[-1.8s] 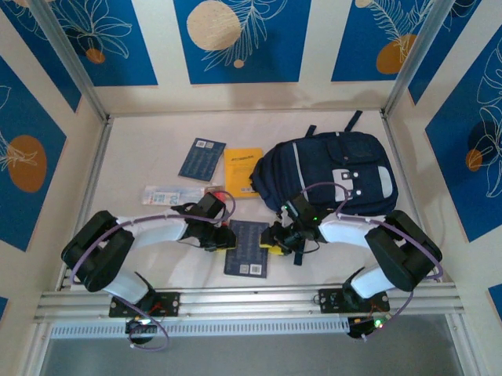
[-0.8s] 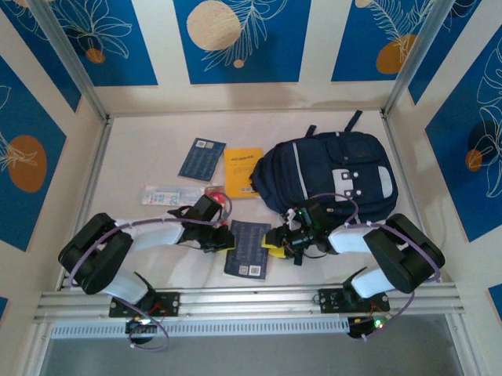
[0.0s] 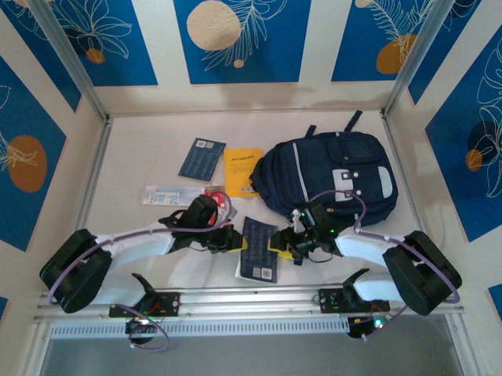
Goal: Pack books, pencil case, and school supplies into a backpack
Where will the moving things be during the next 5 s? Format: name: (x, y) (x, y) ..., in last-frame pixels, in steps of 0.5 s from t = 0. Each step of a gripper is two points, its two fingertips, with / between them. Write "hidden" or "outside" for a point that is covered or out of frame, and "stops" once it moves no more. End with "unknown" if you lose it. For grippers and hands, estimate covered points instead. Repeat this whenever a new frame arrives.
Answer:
dark navy notebook: (258, 250) (265, 251) (274, 225) (284, 174) (279, 147) (279, 146) (276, 151) (257, 164) (246, 178) (234, 192) (224, 204)
robot's left gripper: (247, 246)/(248, 245) (250, 245)/(250, 245) (240, 227)/(251, 221) (243, 199)/(253, 184) (257, 163)/(258, 150) (258, 151)/(259, 141) (259, 147)/(259, 146) (228, 162)/(229, 161) (213, 187)/(215, 186) (208, 190)/(210, 190) (207, 195)/(209, 194)
robot's right gripper: (271, 242)/(281, 247) (268, 230)/(275, 237) (287, 206)/(288, 208) (308, 158)/(308, 160) (303, 135)/(303, 138) (304, 135)/(303, 137) (306, 138)/(305, 142) (321, 149)/(327, 162) (294, 158)/(314, 162) (288, 169)/(311, 165) (293, 172)/(305, 170)

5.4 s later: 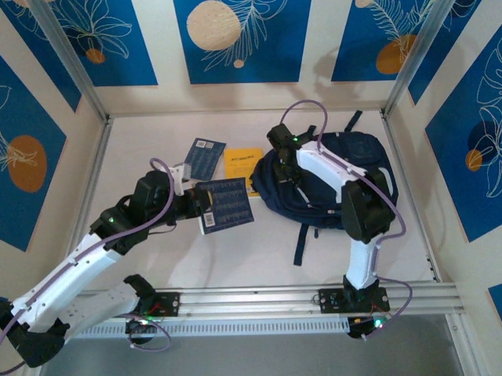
dark navy notebook: (224, 205) (232, 198) (256, 192) (278, 187) hidden hidden hidden hidden hidden hidden hidden
navy backpack: (325, 179) (320, 186) (308, 194) (300, 196) (298, 195) (299, 193) (303, 193) (319, 200) (333, 201) stops
robot's left gripper: (208, 195)/(210, 194) (215, 188)/(217, 187) (238, 183)/(240, 182) (265, 176)/(266, 175) (284, 183)/(285, 182) (306, 185)/(317, 179) (276, 179)/(288, 172) (239, 182)/(255, 176) (208, 190)/(229, 183) (208, 183)/(227, 177) (222, 174)/(239, 169)
robot's right gripper: (297, 172)/(298, 172) (308, 176)/(308, 175) (312, 177)/(313, 177) (309, 174)/(309, 174) (307, 171)/(307, 171) (309, 167)/(309, 167) (317, 168)/(318, 168) (327, 180)/(328, 179) (317, 196)/(328, 195) (286, 176)/(294, 175) (264, 170)/(275, 174)

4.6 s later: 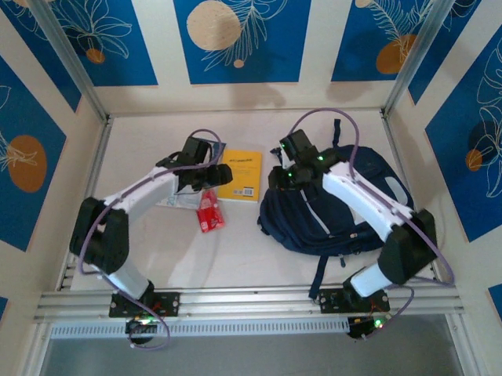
yellow notebook: (241, 175) (241, 176) (242, 176) (242, 176) (237, 185) (238, 189) (262, 168) (261, 143) (264, 137) stops
robot's left gripper: (211, 180)/(229, 175) (220, 175)/(237, 170) (225, 179)/(239, 175) (226, 181)/(235, 177) (222, 192)/(231, 189) (223, 198)/(234, 194) (211, 181)/(227, 171) (225, 169)/(232, 154) (226, 160)/(231, 145) (232, 158)/(237, 143) (240, 144)/(241, 139)
robot's right gripper: (280, 177)/(289, 177) (263, 170)/(274, 174) (257, 171)/(268, 175) (256, 172)/(266, 177) (237, 180)/(245, 186) (248, 193)/(251, 195) (267, 173)/(269, 176) (261, 147)/(262, 151) (265, 139)/(265, 143) stops

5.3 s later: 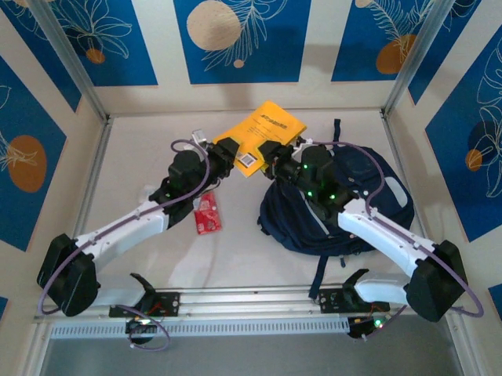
yellow notebook: (260, 138) (240, 156) (225, 182) (220, 198) (219, 204) (219, 205) (227, 200) (241, 200) (255, 198) (263, 196) hidden
navy backpack: (336, 201) (336, 201) (336, 201) (336, 201) (336, 201) (336, 200) (316, 204) (303, 203) (301, 201) (300, 199) (306, 199)
robot's left gripper: (240, 142)/(240, 139) (222, 153)/(223, 151) (206, 180)/(208, 178) (203, 187)/(206, 184) (201, 195)/(204, 193) (201, 196)/(204, 194) (210, 189)/(213, 188) (225, 188)/(227, 186) (242, 189)/(244, 188) (270, 187)/(272, 185) (308, 191)/(315, 184)
robot's right gripper: (265, 139)/(265, 146) (290, 148)/(295, 158) (298, 184)/(309, 184) (301, 206)/(323, 197) (304, 213)/(320, 203) (309, 201)/(309, 201) (311, 191)/(312, 191) (301, 182)/(301, 182) (299, 177)/(300, 177) (298, 175)/(298, 175) (304, 172)/(304, 172)

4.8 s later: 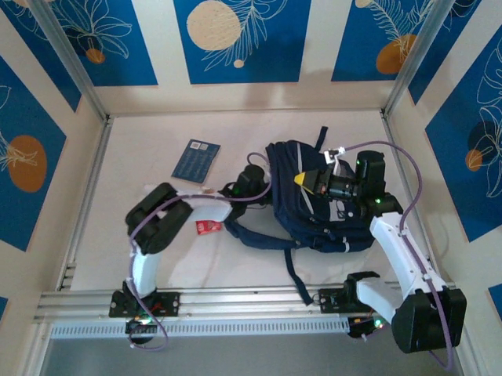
dark blue notebook: (196, 161) (196, 161) (196, 161) (196, 161) (196, 161) (196, 161) (198, 162) (210, 163) (218, 165) (221, 167) (224, 168)
navy backpack: (303, 199) (310, 200) (310, 202) (313, 206) (322, 209) stops
robot's left gripper: (299, 187)/(301, 186) (303, 190)/(314, 180) (272, 199)/(282, 188) (230, 180)/(243, 172) (199, 177)/(220, 169) (179, 156)/(201, 150) (179, 162)/(200, 157) (189, 166)/(205, 162) (211, 181)/(227, 181) (203, 172)/(219, 167) (209, 175)/(222, 170)
robot's right gripper: (301, 173)/(301, 173) (307, 172)/(307, 172) (313, 176)/(314, 177) (301, 188)/(302, 188) (303, 195)/(321, 196) (297, 183)/(315, 177) (284, 195)/(302, 192) (280, 181)/(294, 183) (254, 165)/(263, 168) (241, 151)/(252, 156) (235, 156)/(246, 160)

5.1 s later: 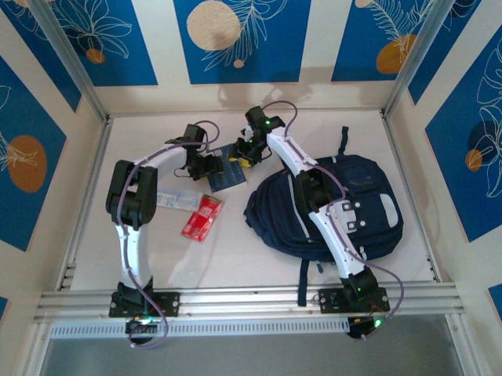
dark blue notebook: (224, 168) (228, 166) (229, 164) (227, 162) (231, 152) (244, 152) (272, 185) (281, 200) (272, 192) (266, 187) (264, 185)
robot's left gripper: (210, 174)/(223, 170) (214, 172)/(226, 167) (215, 173)/(227, 168) (194, 160)/(210, 151) (187, 180)/(201, 166) (200, 186)/(214, 175) (201, 196)/(216, 186) (227, 203)/(238, 191) (236, 196)/(244, 184) (251, 187)/(253, 180) (252, 180)/(252, 179)
robot's right gripper: (234, 158)/(244, 162) (226, 153)/(233, 158) (232, 160)/(234, 161) (233, 160)/(234, 160) (236, 132)/(238, 132) (244, 135)/(246, 136) (284, 182)/(288, 182) (275, 179)/(277, 182) (275, 164)/(276, 168) (277, 163)/(278, 167) (281, 161)/(287, 177)

